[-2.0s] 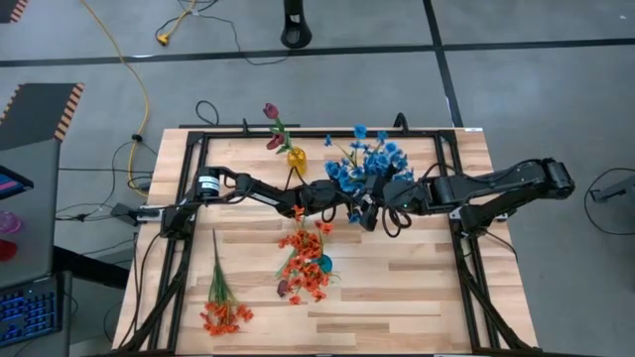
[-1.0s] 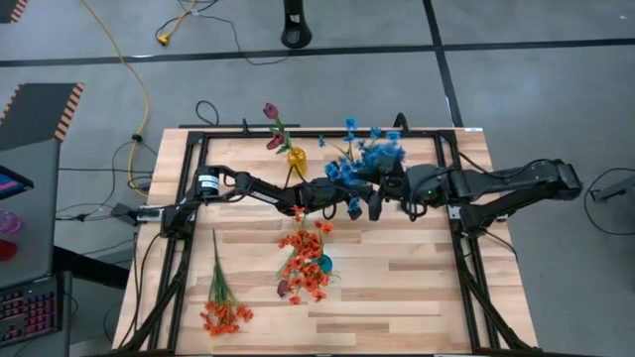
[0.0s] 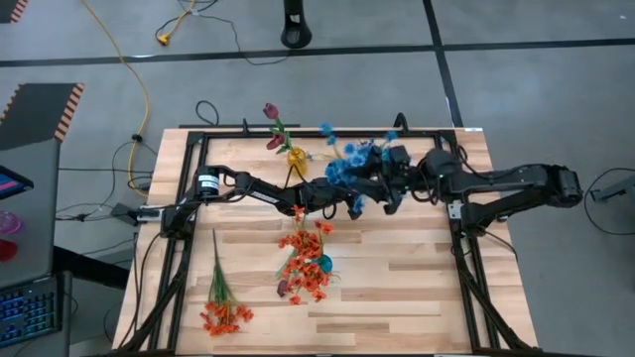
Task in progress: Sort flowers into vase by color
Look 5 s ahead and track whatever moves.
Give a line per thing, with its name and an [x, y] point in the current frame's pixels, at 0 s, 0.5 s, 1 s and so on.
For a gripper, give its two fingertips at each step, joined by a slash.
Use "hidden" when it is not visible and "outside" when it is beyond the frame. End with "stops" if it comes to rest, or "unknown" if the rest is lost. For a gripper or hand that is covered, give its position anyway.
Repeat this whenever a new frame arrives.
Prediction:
spreading orange flower bunch: [307, 258] [307, 258] [307, 258] [307, 258] [307, 258] [307, 258] [307, 258] [307, 258] [307, 261] [310, 265] [313, 269]
robot's left gripper: [364, 179]/[368, 187] [364, 179]/[368, 187] [363, 178]/[368, 187] [363, 178]/[368, 188] [359, 177]/[368, 193] [349, 179]/[355, 199] [331, 180]/[334, 201] [305, 195]/[301, 217] [289, 214]/[283, 235] [299, 236]/[287, 254] [298, 226]/[287, 244]
robot's right gripper: [349, 181]/[345, 169] [354, 189]/[349, 174] [375, 184]/[369, 167] [375, 188]/[369, 171] [375, 188]/[369, 171] [377, 187]/[371, 170] [379, 194]/[372, 177] [381, 196]/[374, 180] [393, 214]/[384, 197] [382, 211]/[378, 196] [381, 212]/[377, 198]

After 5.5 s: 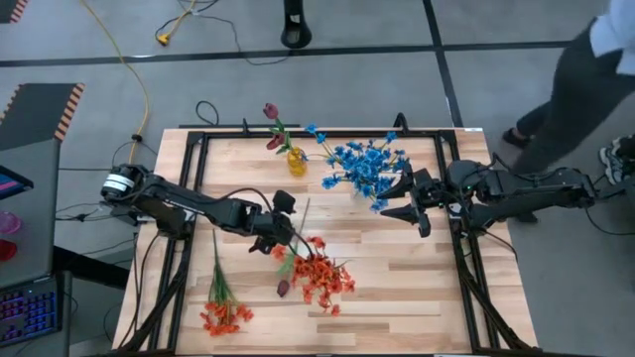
maroon tulip: [293, 257] [293, 257] [293, 257] [293, 257] [293, 257] [294, 257] [301, 255] [303, 251] [295, 250] [282, 247] [272, 227]
spreading orange flower bunch: [316, 274] [316, 274] [316, 274] [316, 274] [316, 274] [316, 274] [319, 272] [327, 266] stops
robot's left gripper: [294, 211]/[286, 229] [283, 201]/[275, 219] [292, 200]/[285, 219] [306, 220]/[293, 235] [305, 229]/[294, 241] [302, 238]/[296, 244] [298, 242]/[298, 242] [296, 241]/[296, 241] [282, 239]/[282, 239] [265, 237]/[265, 237] [251, 217]/[251, 217]

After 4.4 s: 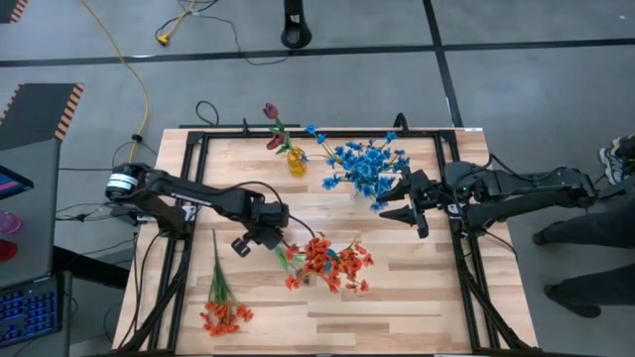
maroon tulip: [285, 250] [271, 235] [279, 197] [260, 178] [242, 151] [237, 122] [248, 109] [264, 110] [279, 116] [284, 120] [291, 123]
robot's left gripper: [268, 239]/[268, 239] [254, 223]/[254, 223] [257, 193]/[257, 193] [278, 180]/[278, 180] [251, 156]/[251, 156] [247, 127]/[247, 127] [263, 121]/[263, 121] [276, 123]/[276, 123] [288, 126]/[288, 126] [290, 128]/[290, 128] [294, 133]/[294, 133]

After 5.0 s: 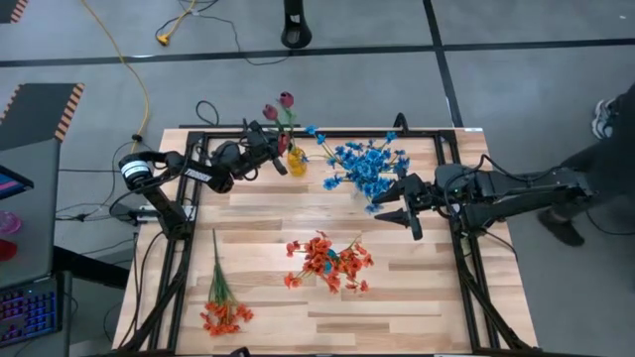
maroon tulip: [291, 123] [291, 140] stops
robot's left gripper: [294, 133]/[294, 133] [292, 131]/[297, 138] [288, 132]/[296, 144] [279, 136]/[287, 149] [272, 140]/[279, 153] [258, 158]/[264, 172] [252, 201]/[251, 217] [251, 240]/[245, 256] [236, 261]/[228, 277] [217, 265]/[205, 279] [226, 273]/[213, 285]
robot's right gripper: [375, 217]/[372, 202] [375, 217]/[372, 202] [375, 217]/[372, 202] [375, 217]/[372, 202] [375, 217]/[372, 202] [375, 218]/[373, 203] [375, 218]/[373, 203] [375, 218]/[373, 203] [378, 227]/[375, 213] [375, 255]/[371, 240] [376, 263]/[373, 249]

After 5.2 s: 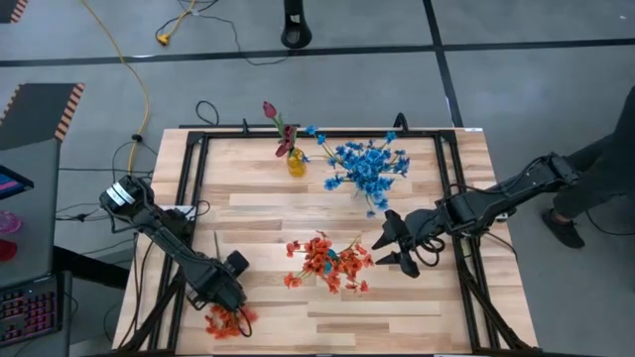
orange flower bunch with green leaves: [226, 298] [232, 300] [244, 296] [249, 283] [254, 270] [239, 264] [220, 260] [205, 255] [232, 254] [260, 254] [283, 255]
robot's left gripper: [229, 277]/[216, 289] [233, 283]/[225, 291] [235, 284]/[234, 284] [247, 280]/[247, 280] [256, 265]/[255, 265] [256, 263]/[256, 264] [245, 264]/[245, 265] [234, 257]/[234, 258] [251, 244]/[250, 244] [284, 263]/[284, 264] [302, 262]/[302, 263]

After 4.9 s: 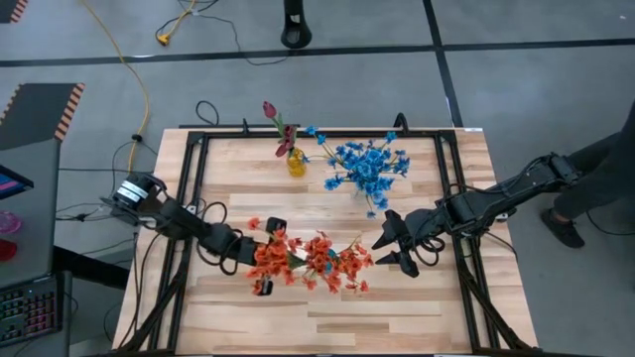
orange flower bunch with green leaves: [282, 257] [290, 250] [298, 246] [304, 245] [306, 248] [309, 251] [306, 251] [301, 249] stops
robot's left gripper: [301, 264]/[300, 264] [306, 257]/[306, 258] [310, 249]/[310, 250] [314, 246]/[314, 246] [315, 246]/[315, 248] [315, 241]/[315, 255] [315, 238]/[315, 258] [302, 233]/[302, 254] [282, 225]/[280, 246] [246, 194]/[247, 215] [219, 172]/[223, 193]
robot's right gripper: [376, 264]/[373, 250] [376, 264]/[373, 250] [376, 264]/[373, 250] [376, 264]/[373, 250] [376, 264]/[373, 250] [376, 264]/[373, 250] [376, 264]/[373, 250] [376, 264]/[373, 250] [379, 263]/[375, 249] [402, 249]/[395, 234] [411, 240]/[402, 223]

